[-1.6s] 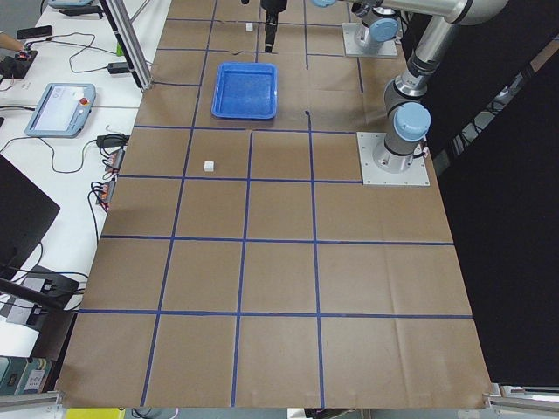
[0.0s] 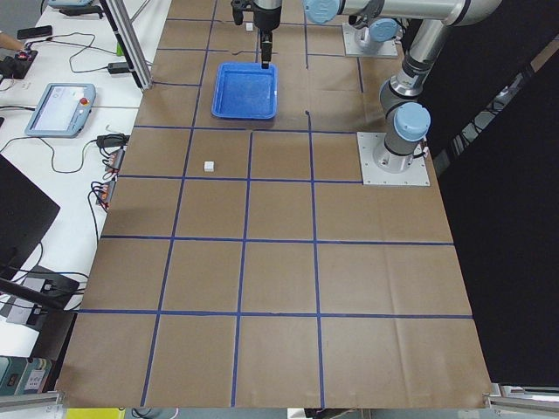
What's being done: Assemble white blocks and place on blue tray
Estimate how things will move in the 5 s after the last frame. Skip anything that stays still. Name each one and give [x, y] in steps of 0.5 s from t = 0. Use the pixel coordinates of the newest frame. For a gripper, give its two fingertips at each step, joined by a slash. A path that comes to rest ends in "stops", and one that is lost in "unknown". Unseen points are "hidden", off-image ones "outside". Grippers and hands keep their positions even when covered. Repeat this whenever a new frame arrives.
white block: [209, 166] [209, 166] [209, 166] [209, 166] [209, 166] [209, 166] [213, 154] [223, 125] [233, 97] [243, 88] [253, 88]
robot's left gripper: [265, 68]/[264, 50] [253, 111]/[252, 91] [226, 146]/[228, 126] [218, 167]/[220, 148] [213, 174]/[216, 157] [212, 174]/[214, 160] [210, 169]/[212, 162] [210, 136]/[214, 130] [228, 95]/[234, 93] [247, 88]/[255, 89] [253, 89]/[260, 91]
robot's right gripper: outside outside outside outside [252, 4]/[235, 3] [257, 25]/[240, 25] [260, 30]/[243, 30] [257, 31]/[247, 30] [254, 30]/[248, 29] [250, 23]/[243, 22] [248, 24]/[241, 23]

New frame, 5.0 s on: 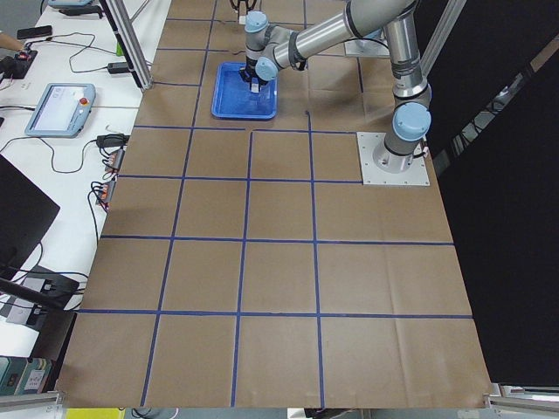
white block: [243, 19] hidden hidden hidden hidden [249, 71] [252, 76] [254, 82] [256, 86] stops
robot's left gripper: [253, 89]/[260, 91] [252, 91]/[259, 92] [251, 93]/[261, 94] [241, 86]/[261, 88] [244, 68]/[267, 67] [253, 55]/[277, 51] [258, 60]/[277, 50] [259, 55]/[269, 41] [264, 54]/[264, 37] [261, 56]/[260, 39] [259, 56]/[258, 39]
robot's right gripper: [248, 24]/[242, 24] [252, 31]/[246, 31] [253, 34]/[246, 34] [252, 40]/[245, 39] [252, 57]/[244, 55] [255, 75]/[247, 74] [256, 84]/[249, 83] [260, 88]/[252, 87] stops

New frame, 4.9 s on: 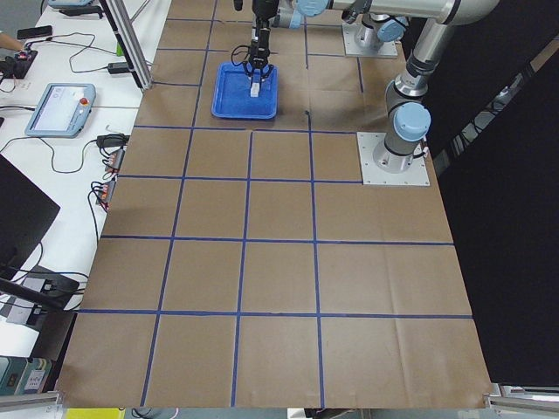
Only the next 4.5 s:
robot's right gripper: [261, 90]/[253, 89] [260, 90]/[253, 89] [260, 90]/[253, 89] [261, 90]/[252, 88] [259, 88]/[249, 86] [252, 71]/[233, 68] [252, 43]/[234, 41] [255, 16]/[242, 12] outside outside

